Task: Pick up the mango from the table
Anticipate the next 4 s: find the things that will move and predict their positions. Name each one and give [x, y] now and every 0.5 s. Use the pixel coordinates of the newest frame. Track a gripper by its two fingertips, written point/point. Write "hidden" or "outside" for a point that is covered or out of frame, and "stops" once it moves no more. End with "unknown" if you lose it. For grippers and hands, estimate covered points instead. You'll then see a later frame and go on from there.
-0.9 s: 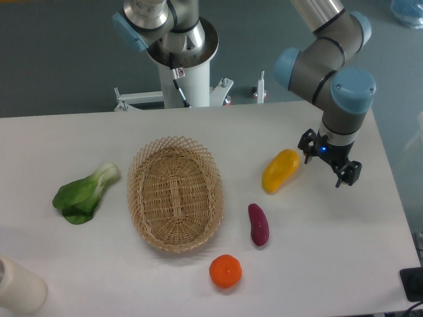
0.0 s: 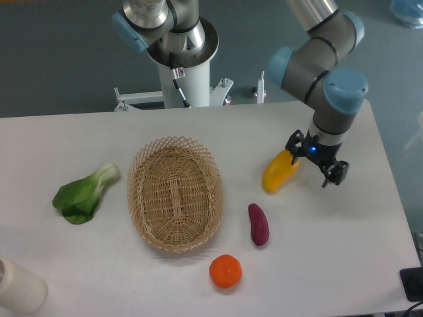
yellow mango: [280, 171] [280, 171] [280, 171] [280, 171] [280, 171] [279, 174] [293, 177] [307, 180] [321, 183]
gripper: [328, 186]/[299, 165] [307, 181]/[279, 160] [299, 182]/[272, 161] [296, 181]/[269, 160] [290, 182]/[265, 162] [285, 180]/[271, 169] [296, 182]/[284, 173] [315, 184]/[301, 174] [327, 189]/[312, 179]

